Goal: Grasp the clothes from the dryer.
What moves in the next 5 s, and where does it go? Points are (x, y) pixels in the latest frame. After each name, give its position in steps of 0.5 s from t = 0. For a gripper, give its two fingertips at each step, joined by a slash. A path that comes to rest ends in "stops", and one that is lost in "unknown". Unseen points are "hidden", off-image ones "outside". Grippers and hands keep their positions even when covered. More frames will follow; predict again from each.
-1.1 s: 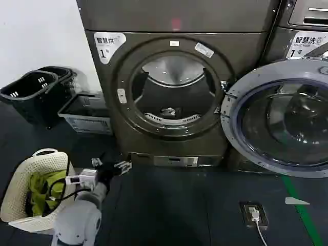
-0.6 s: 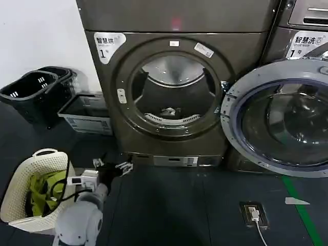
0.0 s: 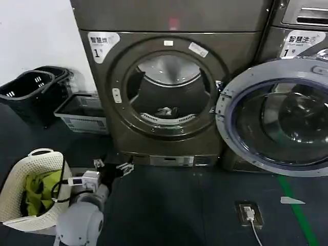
dark garment with red and white print: (166, 113) (158, 113) (152, 113) (146, 114) (145, 114) (145, 119) (145, 124) (144, 131) (142, 139) (141, 148) (139, 157)

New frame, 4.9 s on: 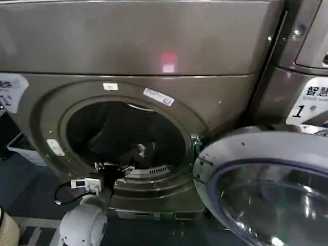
dark garment with red and white print: (139, 155) (139, 164) (140, 166) (140, 166) (140, 166) (139, 166) (140, 165) (147, 162) (156, 143) (140, 134) (137, 134)
robot's left gripper: (109, 156)/(128, 158) (118, 148)/(135, 151) (123, 145)/(137, 154) (139, 148)/(142, 164) (140, 154)/(137, 170) (139, 158)/(135, 173) (139, 168)/(139, 168) (144, 167)/(144, 167) (154, 130)/(154, 130) (137, 117)/(137, 117) (131, 119)/(131, 119)

